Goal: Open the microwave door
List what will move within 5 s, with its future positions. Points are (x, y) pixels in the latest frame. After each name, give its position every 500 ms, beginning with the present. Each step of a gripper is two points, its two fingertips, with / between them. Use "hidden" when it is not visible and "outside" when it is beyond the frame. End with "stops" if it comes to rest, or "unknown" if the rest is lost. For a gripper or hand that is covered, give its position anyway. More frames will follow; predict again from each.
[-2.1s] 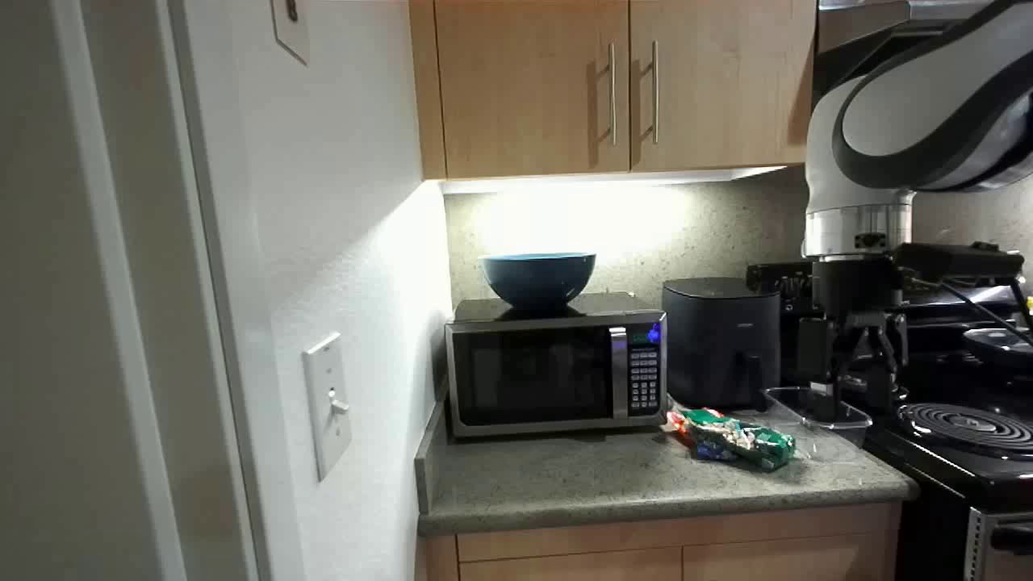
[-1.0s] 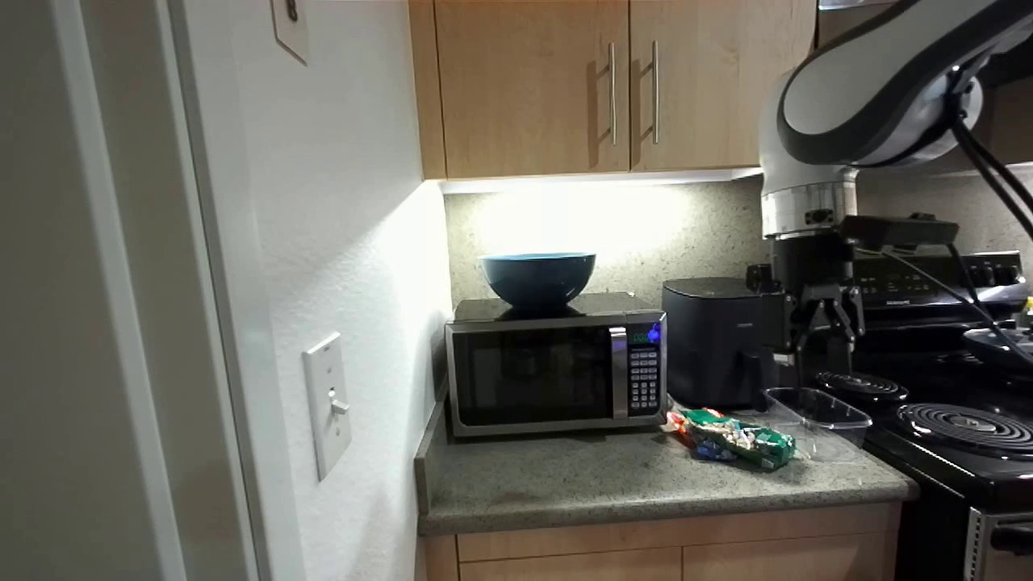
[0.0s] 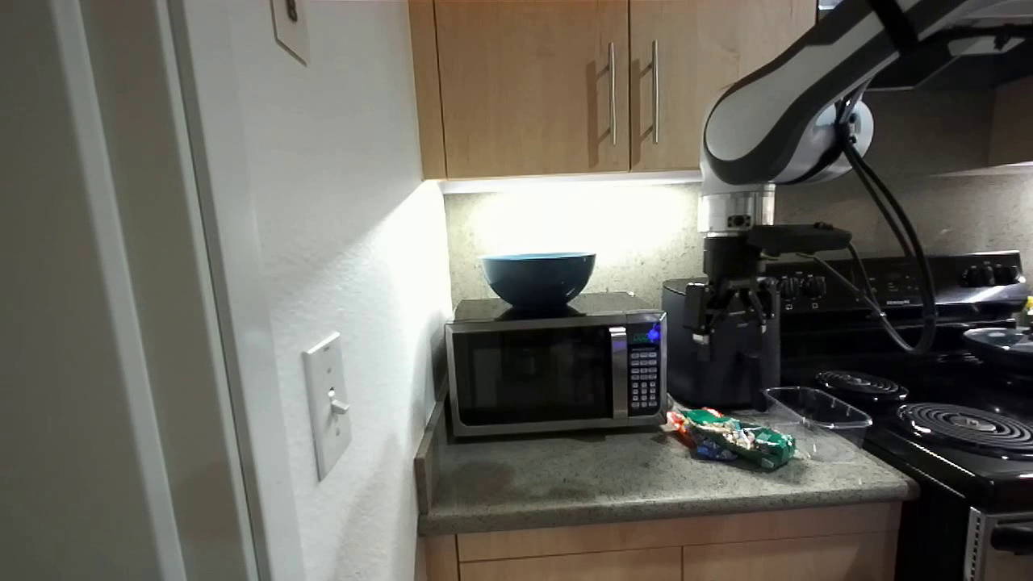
gripper: (752, 352)/(708, 362) (693, 358)/(652, 368) (683, 358)/(642, 367) (663, 361)/(621, 371) (663, 359)/(622, 369) (657, 360)/(618, 372) (655, 351)/(617, 364) (636, 353)/(611, 361) (628, 361)/(613, 365) (628, 363)/(615, 367) (632, 387)/(629, 388)

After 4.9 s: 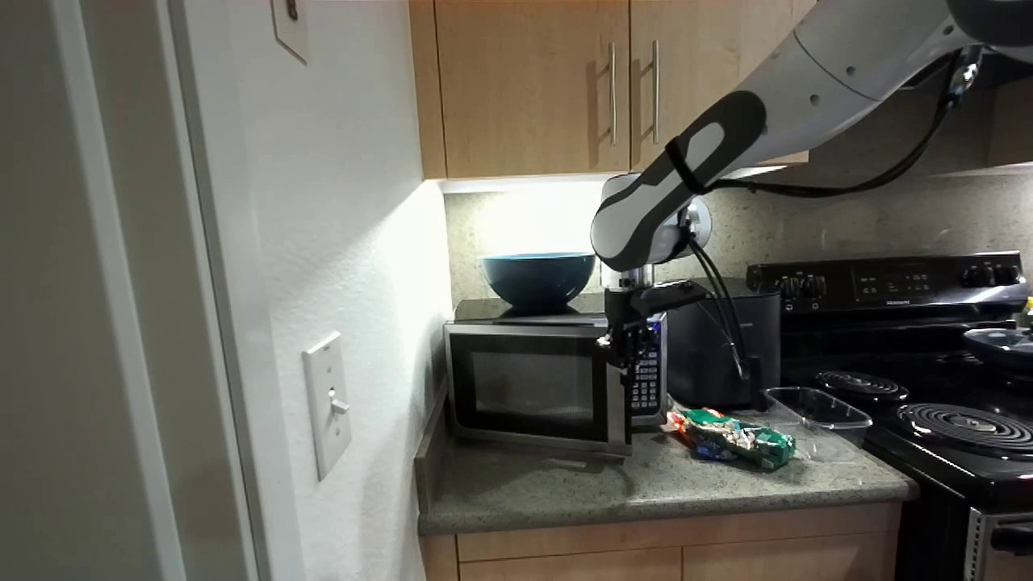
gripper: (631, 384)/(627, 385) (651, 387)/(639, 395) (672, 347)/(650, 362) (667, 331)/(640, 348) (657, 307)/(621, 319) (656, 316)/(619, 327) (652, 323)/(615, 336) (641, 299)/(604, 310) (644, 295)/(605, 307) (638, 323)/(599, 337) (621, 328)/(584, 343)

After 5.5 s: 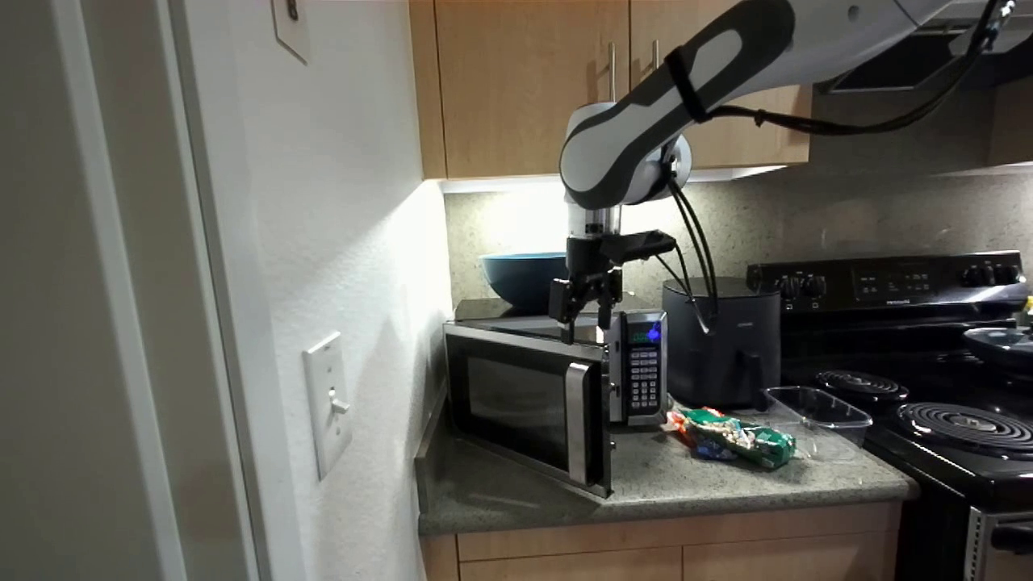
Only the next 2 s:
microwave door: (529, 405) (529, 405) (529, 405) (518, 411) (507, 417)
gripper: (604, 328)/(569, 342) (618, 292)/(582, 302) (632, 321)/(597, 337) (622, 343)/(588, 360) (596, 348)/(565, 368)

